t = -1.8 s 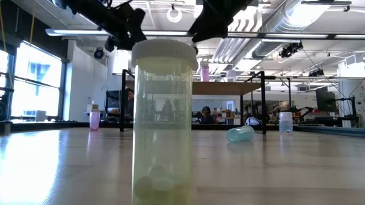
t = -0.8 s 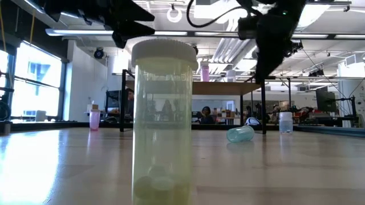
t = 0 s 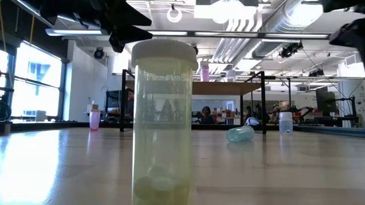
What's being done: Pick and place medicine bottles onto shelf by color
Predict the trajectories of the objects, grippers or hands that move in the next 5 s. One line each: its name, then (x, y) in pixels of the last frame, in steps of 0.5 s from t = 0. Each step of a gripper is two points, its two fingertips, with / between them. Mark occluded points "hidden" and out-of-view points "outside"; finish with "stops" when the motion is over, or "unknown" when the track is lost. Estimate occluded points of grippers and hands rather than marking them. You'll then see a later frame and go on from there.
white bottle with red label: hidden hidden hidden hidden hidden hidden hidden (300, 75) (237, 46) (237, 51) (238, 61)
robot's left gripper: (153, 35)/(152, 24) (153, 35)/(152, 24) (153, 35)/(152, 24) (153, 35)/(152, 24) (153, 35)/(152, 24) (153, 36)/(152, 24) (152, 39)/(153, 29) (152, 39)/(153, 29) (151, 42)/(152, 34) stops
robot's right gripper: outside outside outside outside outside outside outside (285, 58)/(282, 65) (232, 33)/(235, 37) (238, 40)/(242, 42) (237, 55)/(240, 57)

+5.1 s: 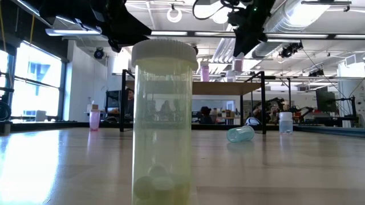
white bottle with red label: (238, 63) (235, 68) (233, 74) (234, 74) (234, 74) (234, 74) (234, 74) (234, 74) (234, 74) (234, 74) hidden
robot's left gripper: (151, 41)/(152, 33) (152, 41)/(151, 33) (151, 41)/(151, 33) (151, 41)/(151, 33) (149, 47)/(150, 41) (146, 54)/(146, 48) stops
robot's right gripper: (236, 56)/(240, 58) (232, 68)/(236, 70) (231, 71)/(234, 72) (231, 70)/(236, 71) (241, 56)/(245, 58) (254, 64)/(257, 67) (253, 64)/(261, 71) (256, 61)/(267, 70) (250, 59)/(265, 69) (240, 66)/(260, 77) (236, 78)/(260, 86)

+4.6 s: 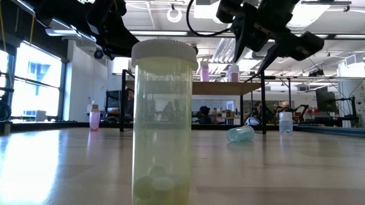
teal pill bottle: (241, 134) (241, 134) (241, 134) (241, 134) (242, 134) (244, 134) hidden hidden hidden (144, 14) hidden
robot's left gripper: (145, 55)/(145, 49) (145, 56)/(145, 50) (145, 56)/(145, 50) (144, 57)/(144, 51) (143, 59)/(143, 54) (143, 59)/(143, 54) (143, 58)/(141, 52) (141, 54)/(136, 44) (138, 51)/(132, 38) (139, 33)/(129, 17) (145, 8)/outside
robot's right gripper: (237, 63)/(258, 74) (232, 88)/(256, 96) (227, 120)/(251, 127) (229, 126)/(251, 132) (228, 138)/(252, 144) (236, 140)/(249, 143) (235, 140)/(245, 143) (180, 102)/(188, 110) (155, 58)/(162, 69) (134, 6)/(139, 18) outside

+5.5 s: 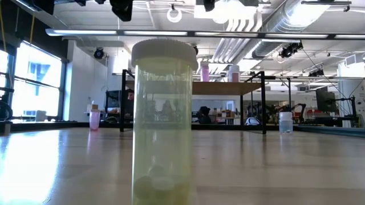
teal pill bottle: hidden hidden hidden hidden hidden hidden hidden (148, 1) (152, 15) (159, 36) hidden
robot's left gripper: outside outside outside outside outside outside outside outside (156, 14)/(155, 9) (160, 38)/(160, 35) (163, 54)/(164, 51)
robot's right gripper: outside outside outside outside outside outside outside/(148, 10) outside/(165, 10) outside/(186, 9) (183, 8)/(187, 17) (183, 0)/(182, 11)

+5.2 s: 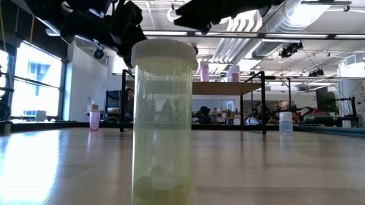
teal pill bottle: hidden hidden (169, 50) hidden hidden hidden hidden (177, 44) hidden hidden hidden
robot's left gripper: (165, 58)/(166, 55) (168, 53)/(168, 51) (170, 47)/(170, 45) (170, 45)/(170, 42) (170, 45)/(170, 43) (169, 48)/(170, 45) (161, 48)/(164, 44) (146, 49)/(149, 45) (147, 59)/(149, 54) stops
robot's right gripper: (176, 12)/(175, 21) (167, 36)/(167, 43) (166, 33)/(167, 42) (167, 35)/(167, 41) (167, 36)/(167, 40) (167, 38)/(168, 42) (171, 41)/(172, 45) (173, 35)/(175, 38) (168, 54)/(170, 56) (167, 64)/(169, 66) (168, 65)/(170, 67)

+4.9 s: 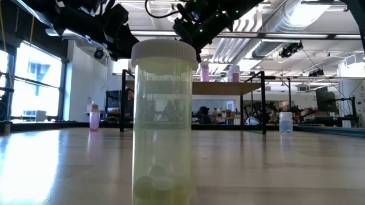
robot's left gripper: (147, 57)/(149, 52) (147, 57)/(149, 52) (147, 57)/(149, 52) (147, 57)/(149, 52) (143, 64)/(145, 60) (136, 74)/(138, 69) (102, 91)/(110, 91) (77, 104)/(90, 104) (81, 109)/(94, 109) (83, 117)/(97, 118) (84, 123)/(98, 124)
robot's right gripper: (168, 65)/(170, 67) (168, 66)/(171, 68) (169, 63)/(172, 66) (175, 56)/(178, 59) (193, 60)/(193, 64) (203, 67)/(204, 71) (206, 65)/(207, 68) (200, 62)/(202, 65) (197, 60)/(199, 64) (192, 57)/(195, 61) (192, 57)/(195, 61)

